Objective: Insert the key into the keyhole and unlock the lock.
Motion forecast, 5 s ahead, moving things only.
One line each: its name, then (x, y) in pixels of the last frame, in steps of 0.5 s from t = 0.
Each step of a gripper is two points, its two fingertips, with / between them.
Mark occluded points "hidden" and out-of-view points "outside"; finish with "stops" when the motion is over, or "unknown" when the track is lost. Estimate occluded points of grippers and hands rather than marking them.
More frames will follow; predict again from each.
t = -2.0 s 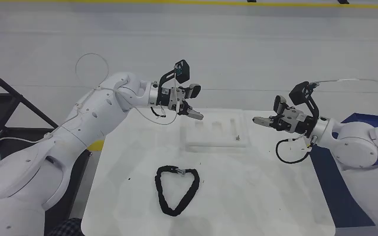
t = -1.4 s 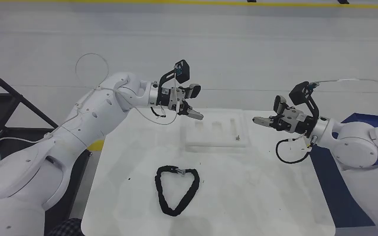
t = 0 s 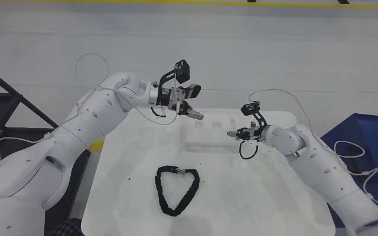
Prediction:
silver key: (237, 139) hidden hidden hidden hidden hidden hidden hidden hidden (252, 126) (252, 126)
robot's left gripper: (198, 89)/(202, 118) (198, 89)/(202, 118) (198, 89)/(202, 118) (198, 89)/(202, 118) (198, 89)/(202, 118) (198, 89)/(202, 118) (198, 89)/(202, 118) (198, 89)/(202, 118) (198, 89)/(202, 118) (198, 92)/(203, 122) (194, 122)/(195, 153)
robot's right gripper: (226, 134)/(249, 127) (223, 138)/(246, 134) (229, 139)/(241, 136) (232, 139)/(237, 138) (234, 136)/(235, 136) (241, 131)/(241, 131) (242, 129)/(242, 129) (247, 126)/(247, 126) (251, 121)/(251, 122) stops

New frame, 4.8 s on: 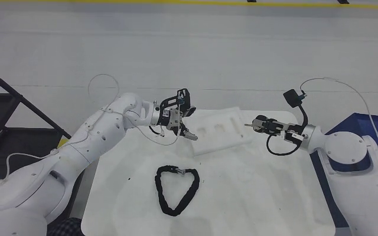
silver key: (252, 126) (252, 126) (252, 126) (252, 126) (252, 126) (252, 126) (252, 126) (252, 126) (252, 126) (249, 129) (243, 140)
black chain lock: (177, 188) (177, 188) (177, 188) (177, 188) (177, 188) (177, 188) (177, 188) (177, 188) (177, 188) (183, 182) (197, 176)
robot's left gripper: (193, 109)/(196, 139) (195, 137)/(192, 168) (186, 145)/(180, 176) (179, 150)/(170, 181) (179, 150)/(170, 181) (180, 148)/(173, 180) (182, 155)/(175, 187) (182, 158)/(178, 181) (183, 167)/(183, 168) (194, 162)/(194, 163) (209, 161)/(208, 163)
robot's right gripper: (251, 121)/(251, 122) (251, 121)/(251, 122) (251, 121)/(251, 122) (251, 121)/(251, 122) (251, 121)/(251, 122) (251, 121)/(251, 122) (251, 121)/(251, 122) (251, 121)/(251, 122) (251, 121)/(251, 122) (251, 122)/(251, 122) (241, 136)/(241, 136)

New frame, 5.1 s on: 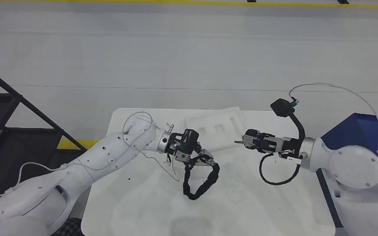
silver key: (242, 142) (245, 144) (246, 144) (253, 144) (247, 144) stops
black chain lock: (200, 175) (215, 164) (216, 168) (225, 161) (230, 155) (231, 154) (230, 154) (231, 155) stops
robot's left gripper: (213, 161)/(212, 162) (223, 158)/(223, 159) (223, 158)/(223, 159) (238, 150)/(238, 151) (244, 142)/(243, 143) (243, 142)/(243, 143) (243, 142)/(242, 143) (243, 143)/(243, 145) stops
robot's right gripper: (241, 137)/(241, 137) (243, 139)/(243, 139) (244, 138)/(244, 138) (251, 138)/(251, 138) (245, 141)/(245, 141) (246, 141)/(246, 141) (247, 142)/(247, 142) stops

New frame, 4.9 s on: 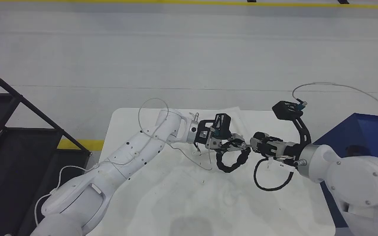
silver key: (250, 145) (249, 144) (247, 143) (246, 141) (245, 142) (244, 144) (242, 146) (243, 150) stops
black chain lock: (233, 156) (233, 156) (233, 156) (230, 156) (226, 158) (224, 160) stops
robot's left gripper: (245, 144)/(244, 145) (246, 144)/(245, 145) (246, 143)/(246, 145) (243, 143)/(243, 144) (239, 143)/(238, 144) (233, 147)/(233, 148) (234, 150)/(234, 151) (235, 151)/(235, 152) (236, 152)/(236, 153) stops
robot's right gripper: (249, 140)/(249, 140) (248, 140)/(248, 140) (246, 139)/(247, 139) (235, 134)/(262, 128) (234, 169)/(255, 135) (234, 169)/(253, 134) (241, 177)/(249, 132) (239, 157)/(241, 145) (240, 151)/(240, 150) stops

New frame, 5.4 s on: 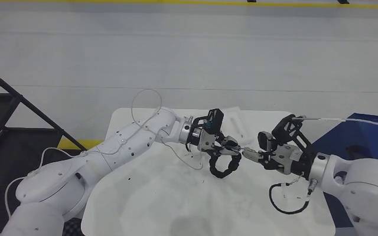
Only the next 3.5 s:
silver key: (245, 149) (247, 145) (247, 145) (240, 144) (231, 153) (228, 170) (228, 186) (228, 203)
black chain lock: (225, 160) (228, 159) (230, 159) (230, 161) (229, 171) (226, 179) (224, 182) (223, 186)
robot's left gripper: (238, 148)/(238, 149) (240, 145)/(240, 146) (242, 146)/(242, 147) (236, 140)/(236, 142) (222, 152)/(222, 153) (219, 170)/(219, 171) (225, 153)/(221, 183) (217, 99)/(216, 133)
robot's right gripper: (241, 155)/(256, 138) (239, 174)/(258, 142) (231, 163)/(242, 144) (243, 156)/(243, 155) (247, 168)/(251, 161) (246, 175)/(263, 140) (247, 169)/(262, 132) (250, 143)/(260, 104)

